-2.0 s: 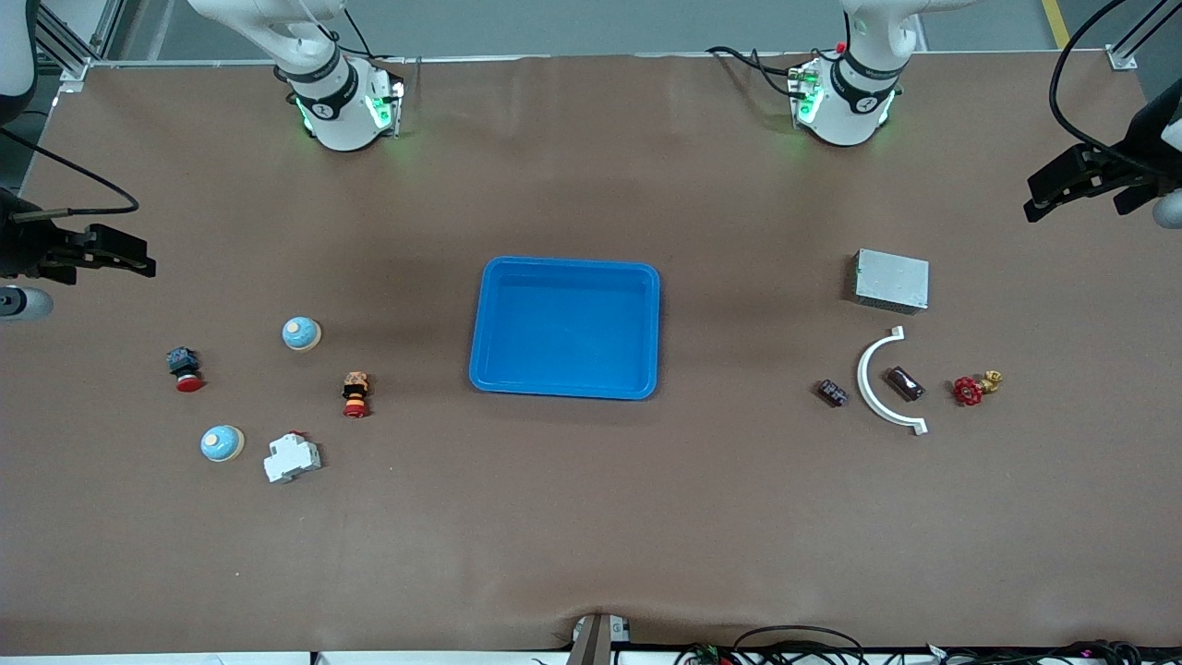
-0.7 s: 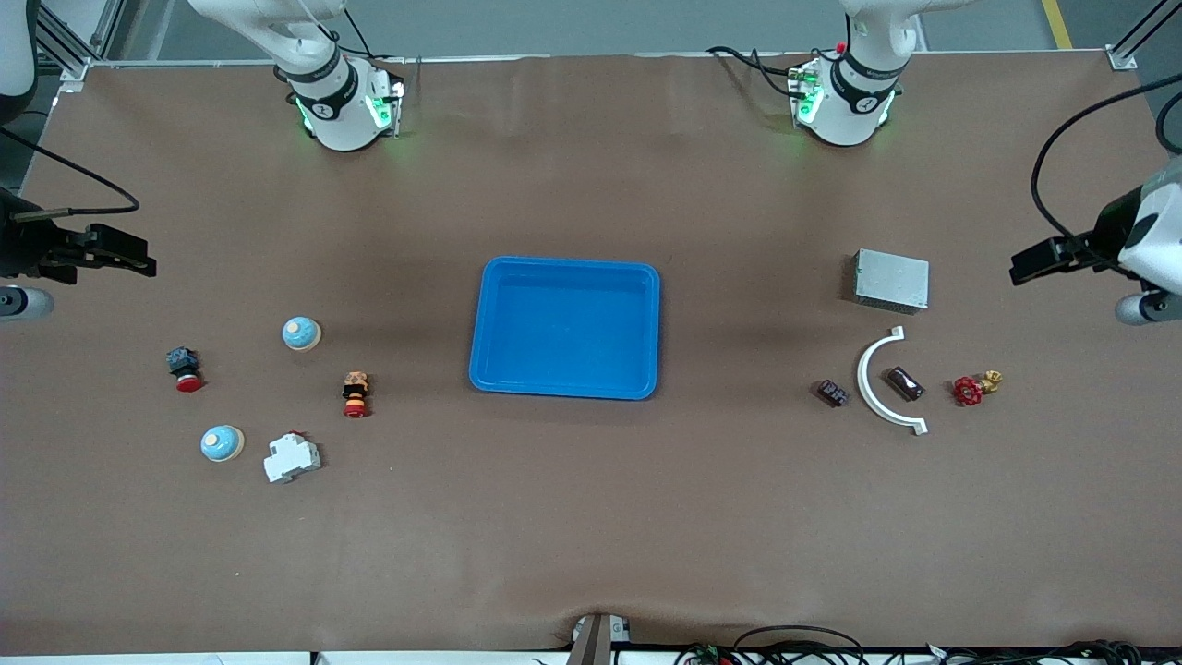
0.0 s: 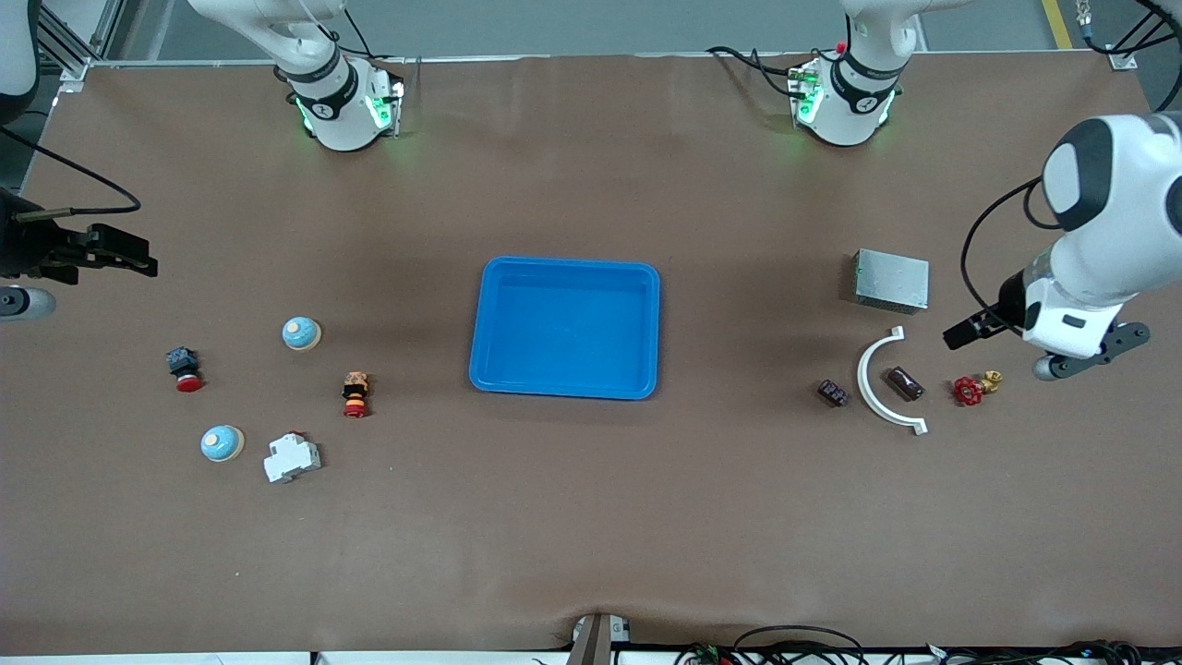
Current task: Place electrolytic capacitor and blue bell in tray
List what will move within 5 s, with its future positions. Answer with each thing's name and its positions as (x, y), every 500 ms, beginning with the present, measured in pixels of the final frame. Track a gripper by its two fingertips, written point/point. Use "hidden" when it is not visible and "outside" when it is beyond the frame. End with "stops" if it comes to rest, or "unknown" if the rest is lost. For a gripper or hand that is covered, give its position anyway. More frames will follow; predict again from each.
blue bell: (301, 332) (301, 332) (301, 332) (301, 332) (301, 332) (301, 332) (301, 332) (301, 332) (301, 332) (302, 332) (332, 320)
long black electrolytic capacitor: (905, 382) (905, 382) (905, 382) (905, 382) (899, 381) (889, 379) (858, 373) (789, 364) hidden hidden hidden
robot's left gripper: (952, 343)/(1004, 319) (916, 370)/(955, 341) (893, 385)/(921, 358) (893, 390)/(916, 365) (898, 386)/(908, 376) (910, 386)/(921, 375) (845, 377)/(856, 364) (736, 363)/(746, 349) (641, 334)/(650, 320) (620, 313)/(628, 300) (612, 327)/(631, 294)
robot's right gripper: (82, 277)/(154, 269) (84, 278)/(156, 270) (106, 289)/(176, 280) (177, 336)/(241, 324) (202, 391)/(259, 379) (208, 391)/(258, 377) (239, 374)/(286, 362) (262, 348)/(307, 338) (276, 337)/(320, 328) (287, 337)/(318, 330) (295, 322)/(327, 317)

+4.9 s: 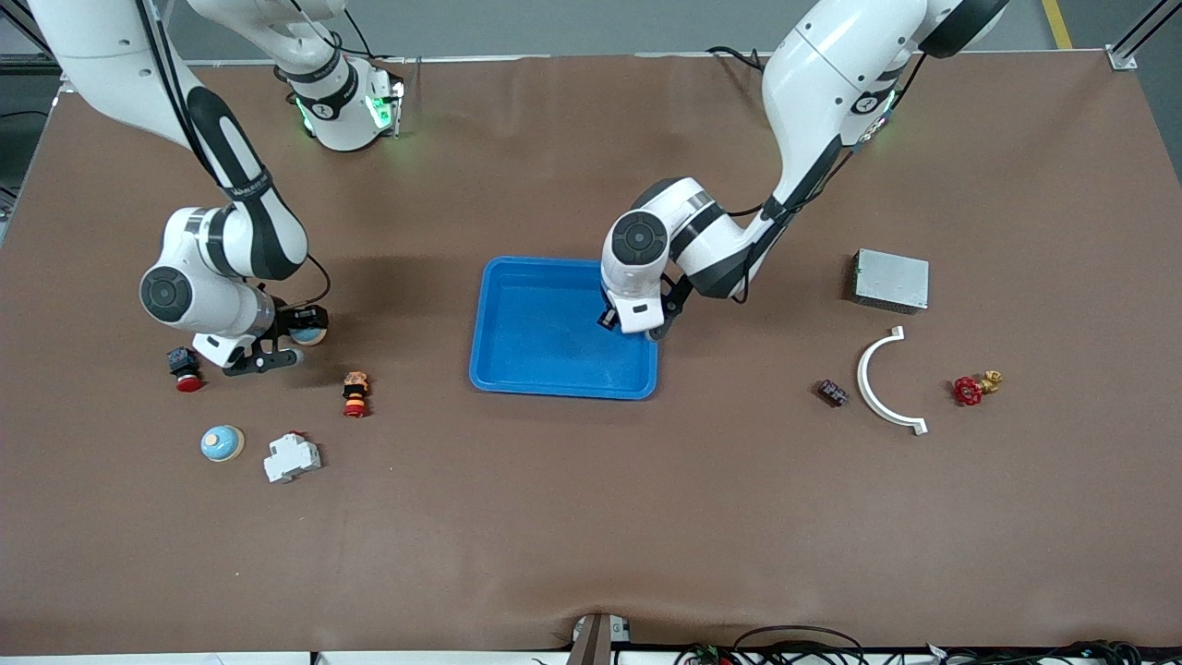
blue bell: (307, 329) (408, 295) (484, 291) (518, 299) stops
short black electrolytic capacitor: (831, 392) (831, 392) hidden hidden hidden hidden hidden hidden hidden (617, 345) (617, 345)
robot's left gripper: (612, 318)/(628, 293) (665, 368)/(685, 322) (808, 411)/(829, 364) (817, 412)/(835, 374) (824, 402)/(833, 385) (794, 404)/(801, 388) (716, 397)/(722, 380) (633, 367)/(637, 350) (611, 352)/(618, 332) (632, 389)/(657, 346) (754, 414)/(793, 370)
robot's right gripper: (291, 330)/(322, 324) (377, 292)/(411, 294) (482, 279)/(515, 286) (507, 292)/(538, 299) (512, 292)/(542, 299) (503, 287)/(547, 297) (419, 277)/(475, 281) (251, 326)/(316, 308) (148, 392)/(207, 357) (135, 449)/(185, 410) (169, 456)/(215, 420)

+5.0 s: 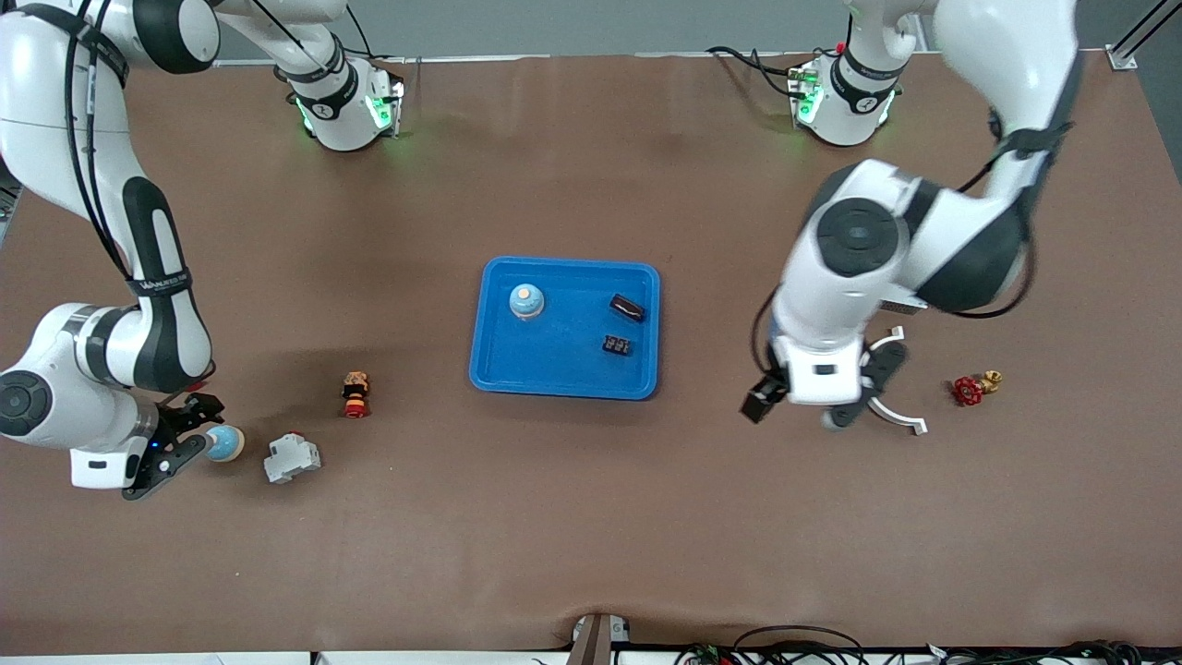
blue bell: (222, 443) (222, 443) (222, 443) (222, 443) (248, 434) (344, 400) (440, 366) hidden hidden (515, 349) (515, 349)
robot's left gripper: (759, 413)/(798, 369) (901, 371)/(960, 337) (984, 335)/(1055, 308) (1008, 277)/(1091, 256) (1010, 214)/(1090, 201) (993, 196)/(1071, 187) (989, 195)/(1067, 193) (988, 203)/(1066, 202) stops
robot's right gripper: (170, 455)/(216, 420) (190, 462)/(234, 428) (198, 464)/(241, 432) (203, 459)/(237, 434) (211, 446)/(239, 424) (265, 390)/(302, 375) (427, 355)/(464, 351) (490, 348)/(525, 346) (499, 349)/(532, 348) (492, 346)/(539, 343) (453, 277)/(508, 272)

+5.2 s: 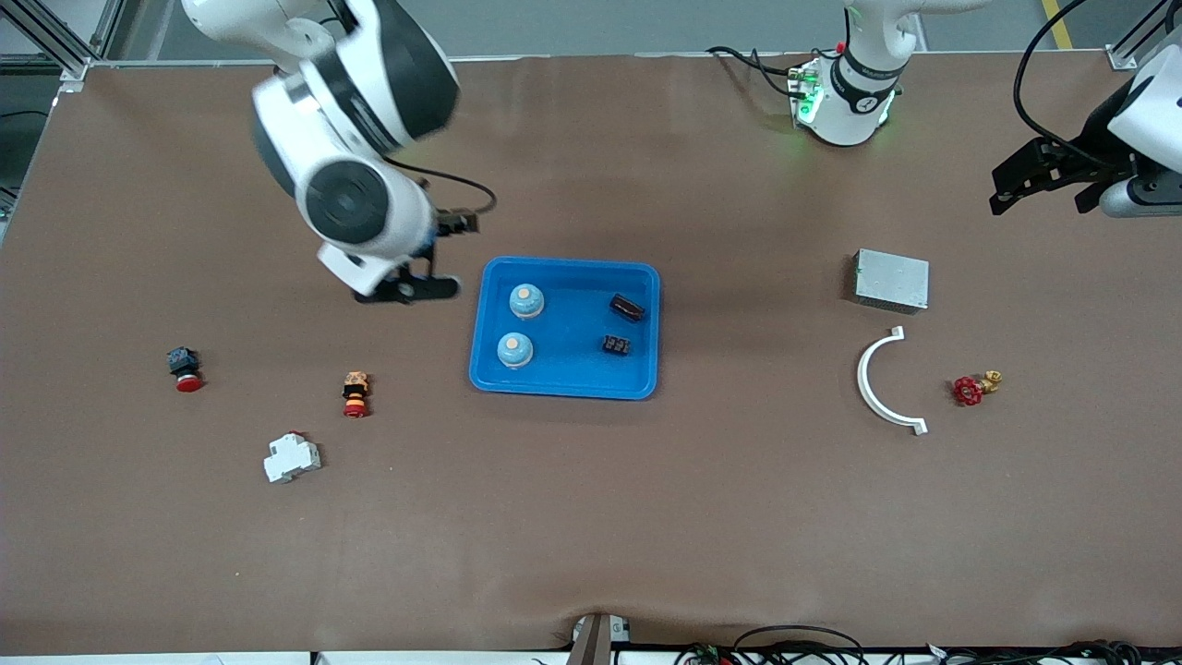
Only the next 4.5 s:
robot's right gripper: (395, 227)/(457, 223) (254, 185)/(320, 176) (153, 217)/(222, 217) (94, 267)/(166, 270) (79, 273)/(153, 276) (66, 296)/(140, 300) (79, 285)/(151, 288) (78, 276)/(152, 277) (69, 275)/(143, 278) (44, 280)/(118, 286)

